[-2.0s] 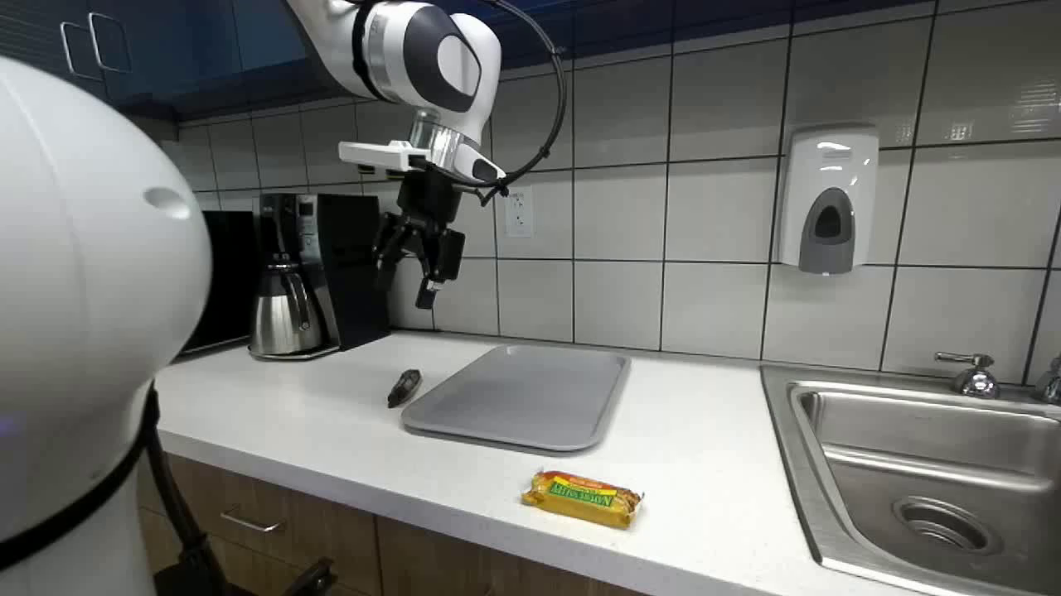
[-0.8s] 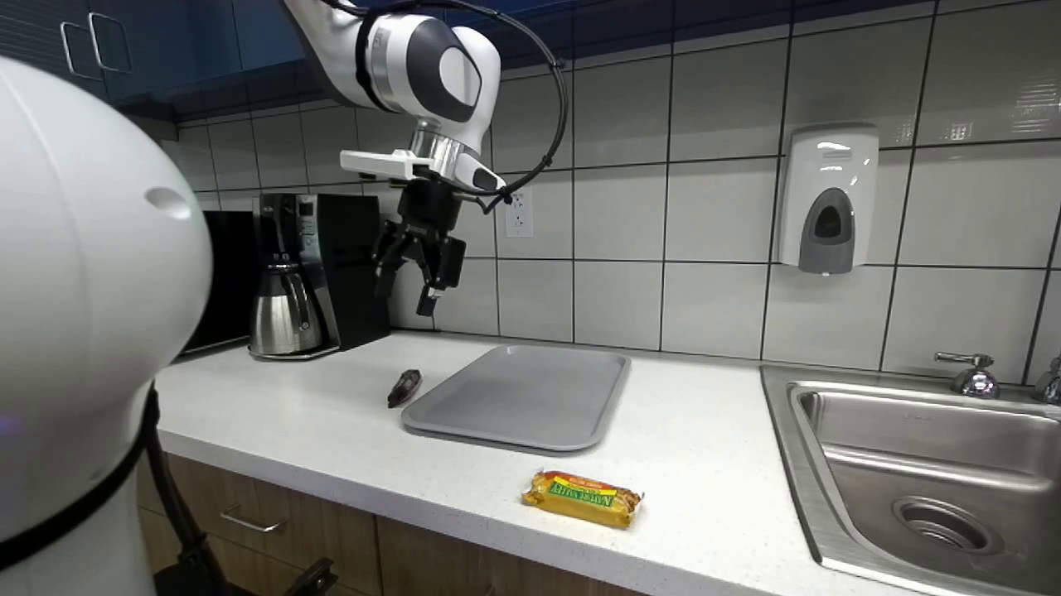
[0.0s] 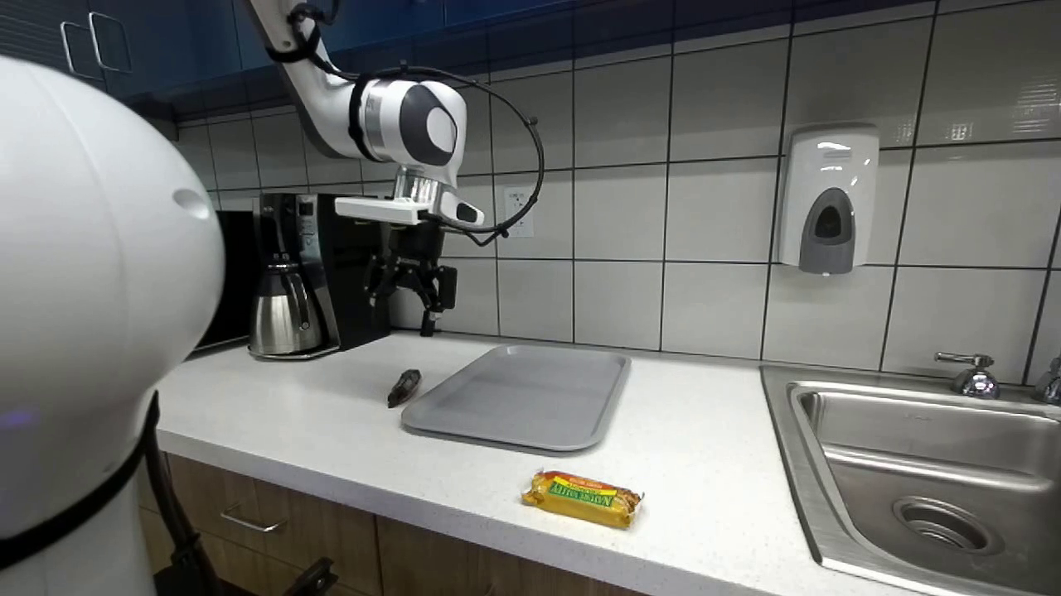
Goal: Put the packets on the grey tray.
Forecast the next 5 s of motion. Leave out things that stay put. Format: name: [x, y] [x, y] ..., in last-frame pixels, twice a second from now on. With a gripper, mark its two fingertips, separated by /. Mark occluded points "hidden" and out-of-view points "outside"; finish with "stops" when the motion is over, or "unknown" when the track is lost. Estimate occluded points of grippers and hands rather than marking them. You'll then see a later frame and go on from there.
dark brown candy bar packet: [403, 387] [403, 387] [403, 387] [403, 387] [403, 387] [403, 387] [403, 387] [403, 381] [403, 369] [403, 358] [426, 347]
gripper: [426, 336]/[380, 324] [421, 350]/[374, 340] [423, 363]/[375, 357] [422, 377]/[375, 373] [426, 384]/[379, 381] [424, 383]/[377, 380] [424, 385]/[378, 382] [411, 390]/[390, 389] [407, 391]/[395, 390] [409, 372]/[398, 371] [436, 348]/[426, 346]

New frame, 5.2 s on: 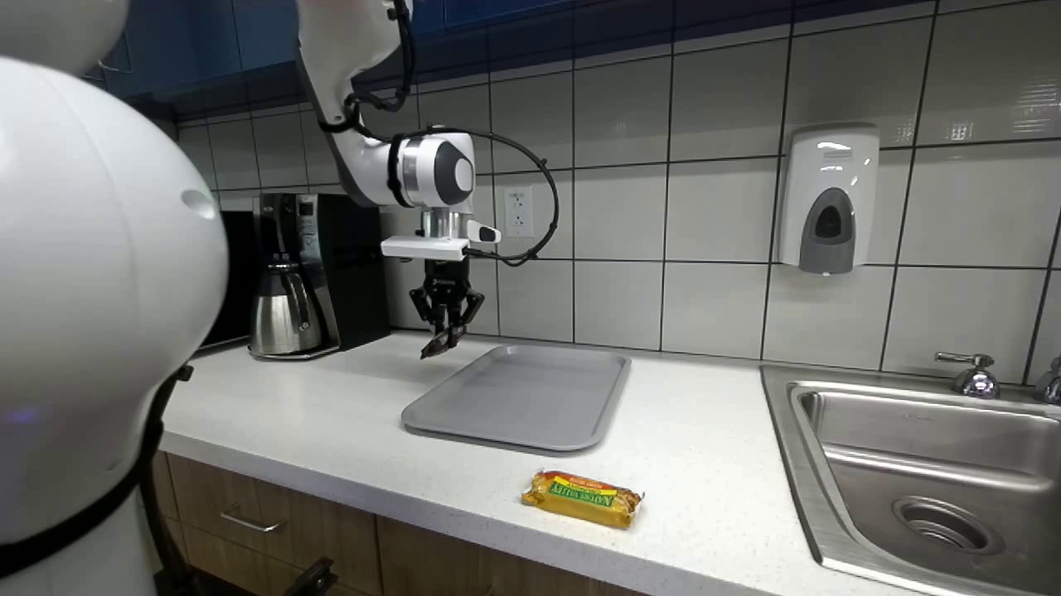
dark brown candy bar packet: [439, 343] [467, 343] [474, 362] [473, 384] stops
gripper: [451, 347]/[441, 345] [477, 348]/[466, 347] [484, 368]/[474, 366] [483, 392]/[473, 390] [488, 396]/[471, 393] [499, 378]/[458, 371] [504, 350]/[459, 344] [520, 347]/[474, 340] [524, 349]/[478, 339] [505, 358]/[465, 344] [519, 372]/[489, 352]

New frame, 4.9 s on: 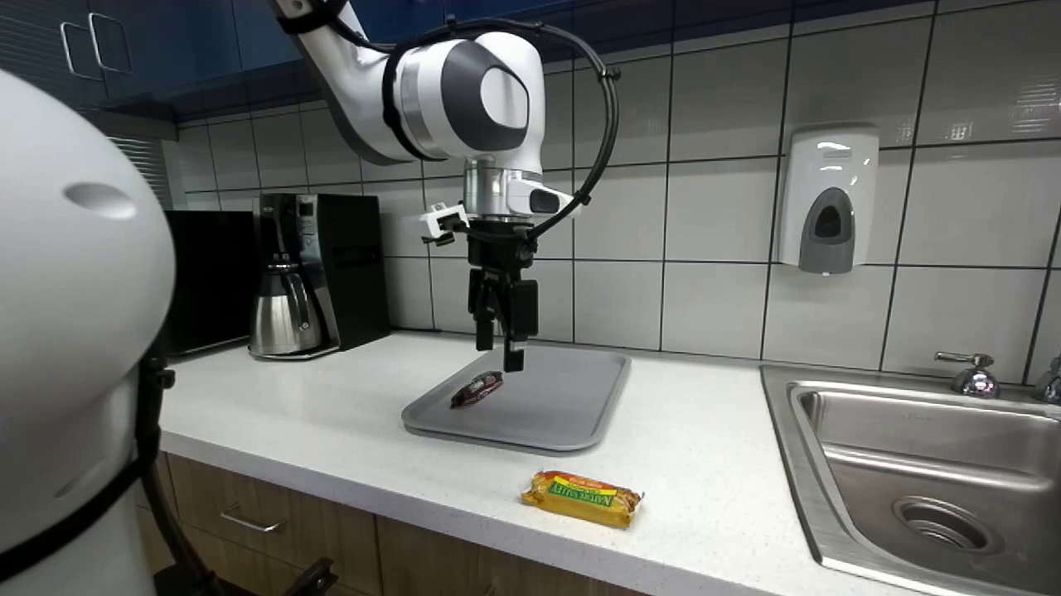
yellow granola bar packet: [584, 498] [584, 498] [584, 498] [584, 498] [584, 498] [584, 498] [584, 498] [582, 502] [584, 502] [586, 479] [588, 418]
gripper: [515, 370]/[484, 351] [543, 390]/[521, 365] [550, 427]/[541, 395] [572, 447]/[567, 413] [575, 480]/[574, 442] [577, 511]/[577, 468] [577, 528]/[578, 483] [575, 530]/[575, 492] [578, 525]/[578, 503] [580, 501]/[580, 481] [584, 434]/[583, 417]

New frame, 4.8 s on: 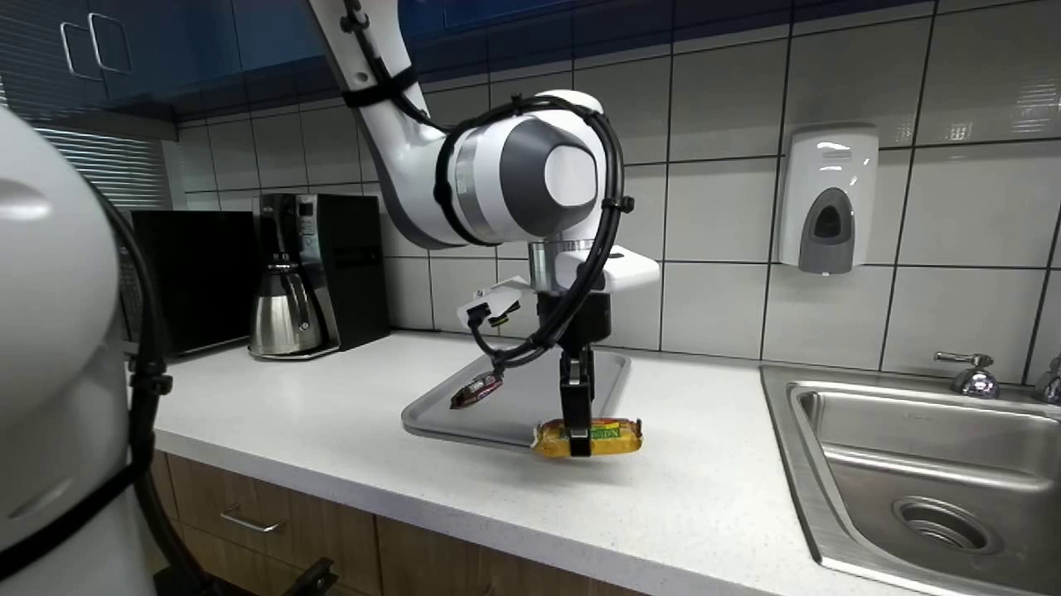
yellow granola bar packet: [587, 437] [590, 391] [575, 377] [560, 387] [548, 403] [546, 412] stops
gripper: [582, 457]/[581, 439] [587, 407]/[584, 391] [576, 387]/[572, 373] [553, 394]/[547, 384] [548, 417]/[541, 407] [545, 425]/[536, 412] [546, 411]/[531, 392] [541, 378]/[524, 361] [524, 362]/[505, 346] [493, 352]/[471, 335] [464, 353]/[437, 337]

